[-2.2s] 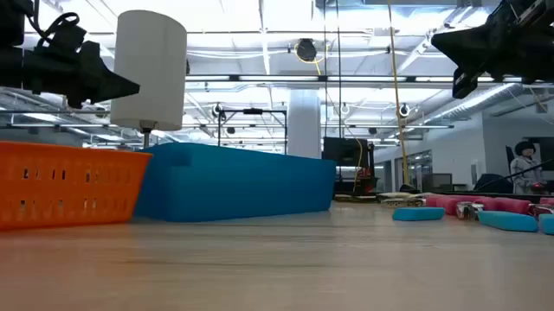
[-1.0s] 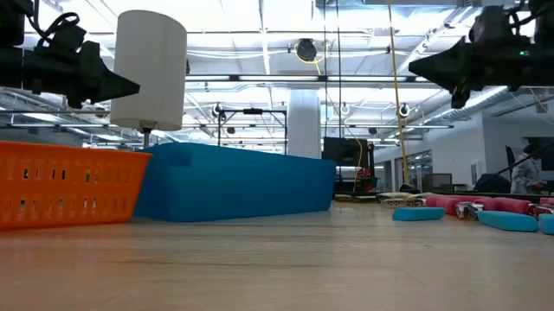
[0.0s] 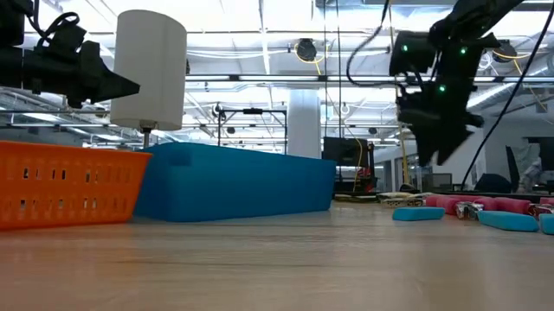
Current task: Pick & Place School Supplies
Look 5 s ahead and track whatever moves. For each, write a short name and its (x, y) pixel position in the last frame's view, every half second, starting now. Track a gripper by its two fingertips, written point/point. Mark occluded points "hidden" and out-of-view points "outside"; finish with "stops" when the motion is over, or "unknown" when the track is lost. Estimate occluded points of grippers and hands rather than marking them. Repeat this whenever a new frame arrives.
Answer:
yellow packet: (402, 196) (399, 196) (396, 196) (394, 196) (394, 196) (394, 196) (386, 182) (376, 165) (363, 140) (347, 110) (338, 105)
robot's left gripper: (139, 89)/(140, 87) (139, 89)/(140, 87) (139, 89)/(140, 87) (139, 89)/(140, 87) (139, 89)/(140, 87) (139, 89)/(140, 87) (139, 89)/(140, 87) (139, 89)/(140, 87) (139, 89)/(140, 87) (139, 86)/(140, 83) (143, 79)/(144, 74)
robot's right gripper: (428, 162)/(444, 160) (425, 186)/(444, 188) (405, 181)/(412, 179) (409, 191)/(410, 192) (406, 184)/(402, 181) (413, 199)/(408, 195) (414, 202)/(411, 199) (391, 179)/(390, 177) (359, 136)/(358, 136) (348, 113)/(347, 112) (335, 105)/(334, 102)

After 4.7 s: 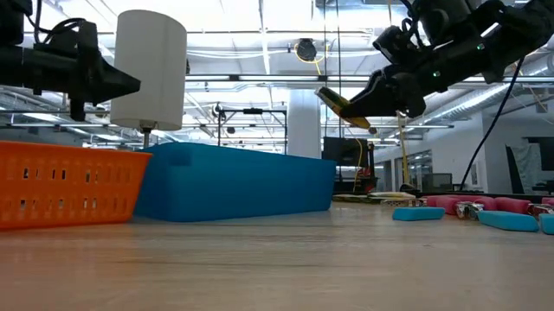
yellow packet: (344, 108) (335, 104) (332, 98) (336, 94) (338, 91) (338, 91) (338, 91) (338, 91) (328, 76) (287, 53) (215, 46)
robot's left gripper: (140, 86)/(142, 82) (144, 86)/(144, 82) (169, 77)/(168, 54) (258, 64)/(270, 34) (307, 97)/(326, 73) (330, 99)/(348, 73) (328, 93)/(345, 66) (332, 90)/(341, 76) (331, 75)/(335, 67) (299, 39)/(302, 33) (218, 42)/(217, 35)
robot's right gripper: (343, 110)/(342, 108) (334, 106)/(334, 102) (332, 100)/(333, 95) (337, 99)/(338, 92) (339, 95)/(340, 87) (339, 95)/(340, 87) (339, 95)/(340, 87) (339, 95)/(340, 87) (338, 85)/(342, 81) (353, 69)/(362, 69) (357, 71)/(366, 71)

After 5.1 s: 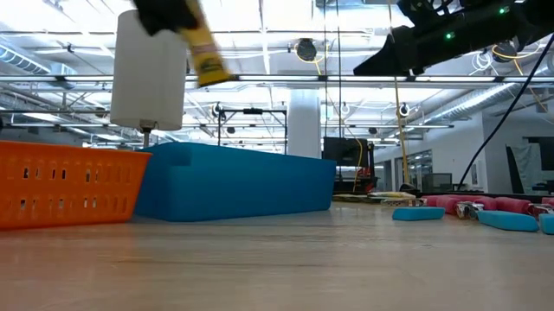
robot's left gripper: (194, 36)/(192, 29) (9, 11)/outside outside outside outside outside (270, 24)/(274, 10) (259, 81)/(264, 70) (261, 67)/(265, 57) (260, 75)/(265, 66) (261, 77)/(265, 68)
robot's right gripper: (357, 70)/(365, 70) (355, 55)/(363, 57) (354, 49)/(363, 52) (354, 50)/(363, 54) (354, 51)/(363, 55) (351, 59)/(361, 62) (363, 118)/(373, 121) (393, 168)/(409, 169) (383, 186)/(397, 189) (382, 167)/(393, 176) (398, 171)/(393, 170)

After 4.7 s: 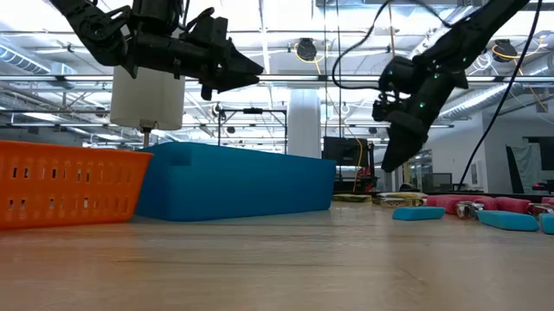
yellow packet: (394, 200) (394, 200) (394, 200) (392, 200) (389, 200) (387, 200) (385, 200) (382, 199) (350, 151) (327, 110) (324, 94)
robot's left gripper: (260, 78)/(265, 70) (261, 77)/(265, 69) (261, 78)/(265, 69) (261, 80)/(265, 73) (261, 81)/(265, 73) (260, 81)/(265, 73) (260, 81)/(265, 73) (262, 79)/(265, 70) (265, 75)/(267, 63) (263, 86)/(269, 63) (290, 89)/(301, 61)
robot's right gripper: (386, 164)/(389, 166) (401, 180)/(394, 177) (415, 196)/(410, 191) (418, 203)/(413, 198) (434, 208)/(428, 206) (420, 205)/(416, 201) (414, 202)/(413, 200) (403, 196)/(403, 193) (365, 152)/(365, 150) (345, 116)/(346, 110) (343, 110)/(344, 105)

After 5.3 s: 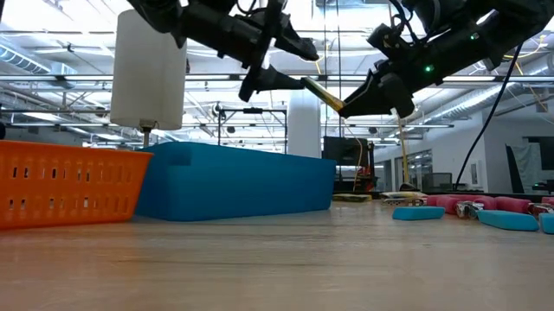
yellow packet: (324, 94) (324, 94) (324, 94) (324, 94) (300, 81) (271, 64) (254, 54) hidden hidden hidden hidden
robot's left gripper: (304, 85)/(318, 58) (308, 98)/(323, 73) (314, 98)/(327, 72) (318, 91)/(323, 79) (318, 86)/(320, 82) (299, 56)/(301, 53) (185, 37)/(184, 33) outside outside outside outside
robot's right gripper: (343, 111)/(344, 105) (342, 110)/(343, 105) (343, 110)/(343, 105) (343, 110)/(343, 105) (341, 106)/(344, 105) (358, 87)/(362, 91) (362, 91)/(366, 94) (359, 86)/(363, 89) (349, 56)/(354, 60) (347, 43)/(352, 48) (347, 44)/(352, 48)

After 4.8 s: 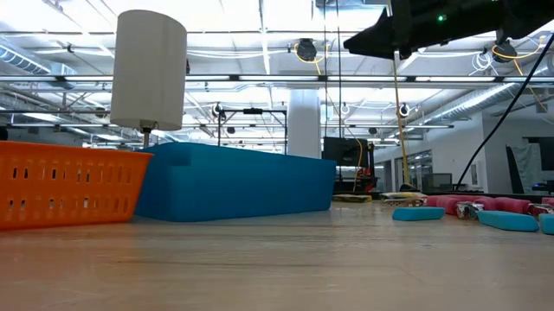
yellow packet: (403, 195) (403, 195) (403, 195) (403, 195) (403, 195) (403, 195) (403, 195) (403, 195) (403, 195) (393, 183) (359, 149)
robot's left gripper: outside outside (261, 48)/(264, 31) (295, 78)/(299, 61) (302, 80)/(304, 65) (304, 81)/(306, 66) (303, 83)/(306, 69) (305, 83)/(307, 68) (305, 84)/(307, 68) (305, 84)/(307, 68) (303, 91)/(309, 71)
robot's right gripper: (347, 44)/(352, 48) (347, 44)/(352, 48) (376, 127)/(387, 128) (392, 169)/(394, 164) (407, 175)/(409, 164) (424, 189)/(424, 179) (415, 171)/(418, 168) (418, 197)/(421, 193) (418, 200)/(420, 198) (412, 194)/(414, 193) (369, 152)/(370, 152)

